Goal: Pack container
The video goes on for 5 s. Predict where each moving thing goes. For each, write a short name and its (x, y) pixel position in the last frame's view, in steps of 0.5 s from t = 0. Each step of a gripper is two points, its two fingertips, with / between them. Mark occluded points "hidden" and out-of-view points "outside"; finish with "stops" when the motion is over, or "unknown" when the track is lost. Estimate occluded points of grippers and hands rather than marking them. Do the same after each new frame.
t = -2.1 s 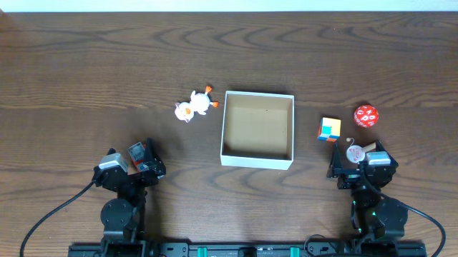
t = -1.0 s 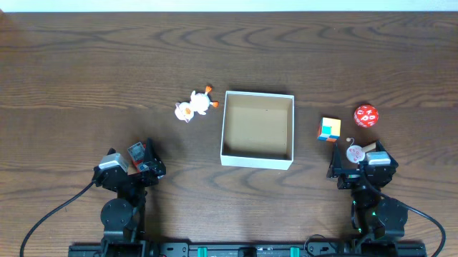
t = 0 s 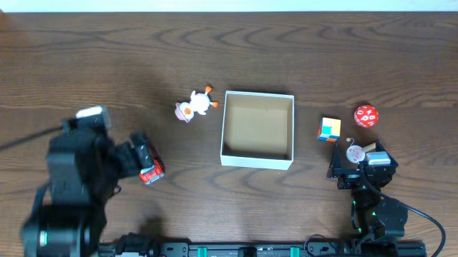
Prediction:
red toy truck: (146, 163) (146, 163) (146, 163) (146, 163) (146, 163) (146, 163) (146, 163) (146, 161) (162, 152) (193, 133) (230, 118)
robot's left gripper: (101, 143)/(144, 133) (129, 141)/(166, 132) (117, 155)/(151, 135) (119, 160)/(149, 140) (121, 160)/(151, 142) (125, 162)/(154, 144) (131, 161)/(153, 149) (132, 158)/(149, 148) (133, 148)/(150, 138) (178, 119)/(197, 116) (238, 100)/(258, 104)

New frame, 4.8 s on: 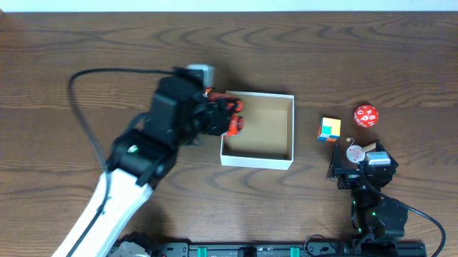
red toy truck: (225, 114) (239, 124) (237, 133) (232, 141) (237, 145) (238, 143) (238, 146) (236, 146) (235, 147) hidden hidden
white cardboard box: (258, 129) (258, 129) (256, 130) (254, 132) (255, 136) (255, 136) (255, 136) (255, 136) (253, 137) stops
robot's left gripper: (217, 100)/(236, 101) (236, 109)/(255, 114) (228, 116)/(247, 122) (225, 125)/(244, 130) (231, 130)/(251, 135) (228, 127)/(248, 129) (228, 131)/(247, 132) (226, 133)/(245, 134) (225, 136)/(243, 137) (224, 133)/(247, 135) (229, 126)/(252, 129)

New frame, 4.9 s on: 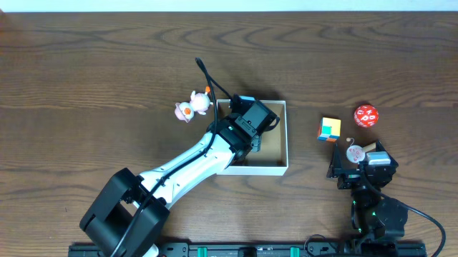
robot's left gripper: (226, 129)/(251, 132) (231, 122)/(243, 124) (225, 127)/(237, 129) (224, 129)/(237, 131) (223, 137)/(236, 138) (221, 142)/(234, 143) (219, 140)/(241, 140) (212, 118)/(236, 119) (166, 102)/(194, 99) (141, 98)/(179, 91) (146, 93)/(181, 86)

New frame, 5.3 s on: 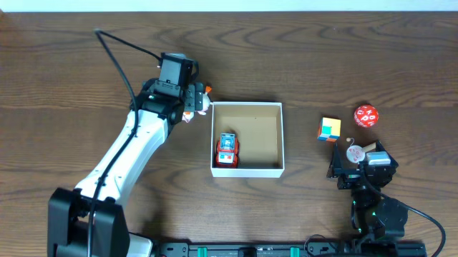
white and pink toy duck: (195, 106) (195, 106) (195, 106) (196, 105) (196, 105) (208, 103) (231, 100) (242, 105) (243, 105) (243, 110) (241, 114)
robot's left gripper: (157, 91)/(192, 92) (166, 100)/(197, 110) (165, 101)/(195, 113) (169, 101)/(197, 115) (182, 111)/(187, 113) (175, 95)/(176, 95) (210, 92)/(211, 92) (225, 102)/(226, 102) (225, 105)/(226, 106) (225, 110)/(226, 111) (225, 115)/(225, 116)

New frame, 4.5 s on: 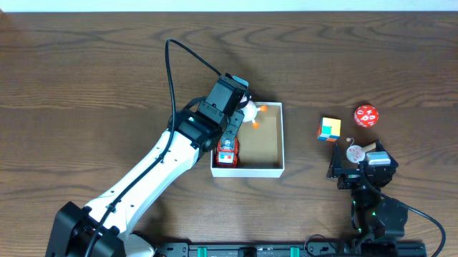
white and pink toy duck: (243, 110) (241, 114) (239, 120) (236, 124) stops
robot's left gripper: (225, 110)/(226, 111) (225, 116)/(225, 116) (219, 116)/(230, 121) (214, 110)/(238, 120) (170, 90)/(199, 88) (120, 99)/(156, 86) stops
robot's right gripper: (335, 144)/(375, 142) (335, 144)/(375, 142) (335, 144)/(375, 142) (335, 144)/(375, 142) (335, 144)/(375, 142) (335, 144)/(375, 142) (335, 144)/(375, 142) (350, 138)/(392, 142) (341, 124)/(380, 129) (323, 128)/(358, 130) (322, 129)/(355, 129)

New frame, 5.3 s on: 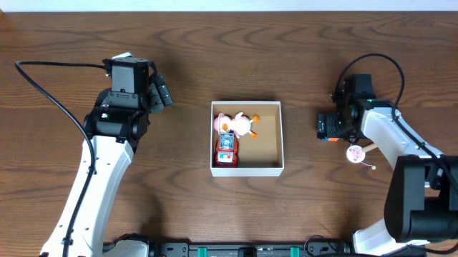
multicolored puzzle cube: (329, 129) (333, 129) (333, 129) (333, 129) hidden hidden hidden hidden hidden hidden (260, 136)
robot's right gripper: (322, 131)/(349, 131) (323, 127)/(343, 126) (306, 124)/(328, 119) (317, 124)/(349, 119) (316, 129)/(344, 124) (322, 130)/(344, 128) (319, 130)/(339, 128) (321, 131)/(336, 129) (315, 120)/(330, 116) (285, 123)/(300, 115) (263, 146)/(274, 133)

